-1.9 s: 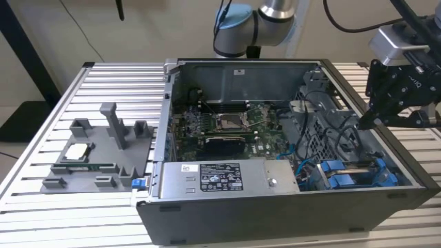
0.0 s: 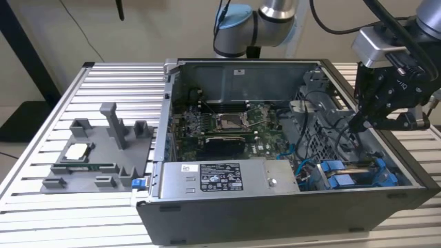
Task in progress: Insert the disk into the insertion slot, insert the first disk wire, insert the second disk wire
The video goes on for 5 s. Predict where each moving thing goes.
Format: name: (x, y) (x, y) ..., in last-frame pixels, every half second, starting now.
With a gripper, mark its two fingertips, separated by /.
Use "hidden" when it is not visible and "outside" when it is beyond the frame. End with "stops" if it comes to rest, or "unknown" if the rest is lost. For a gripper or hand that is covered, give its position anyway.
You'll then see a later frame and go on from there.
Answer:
gripper: (355, 126)/(357, 129) (355, 127)/(356, 130) (355, 127)/(356, 130) (354, 127)/(356, 130) (353, 128)/(355, 131) (351, 129)/(353, 132) (351, 131)/(353, 134) (354, 135)/(356, 138) (357, 142)/(359, 145) stops

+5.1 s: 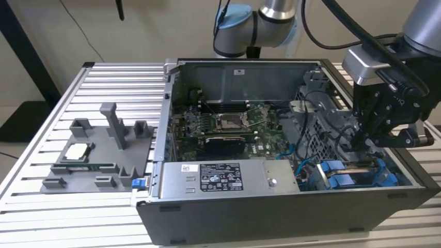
gripper: (358, 144)/(360, 147) (358, 145)/(360, 147) (358, 147)/(360, 150) (358, 149)/(360, 152) (358, 150)/(360, 153) (358, 150)/(360, 153) (358, 150)/(360, 153) (358, 151)/(360, 154) stops

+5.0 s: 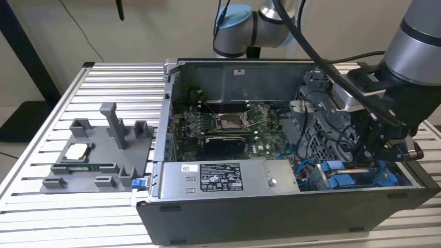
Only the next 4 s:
gripper: (359, 154)/(361, 157) (359, 155)/(361, 158) (359, 155)/(361, 158) (357, 156)/(359, 159) (356, 159)/(358, 162) (355, 159)/(357, 162) (354, 156)/(359, 163) (359, 149)/(364, 155) (364, 141)/(369, 148)

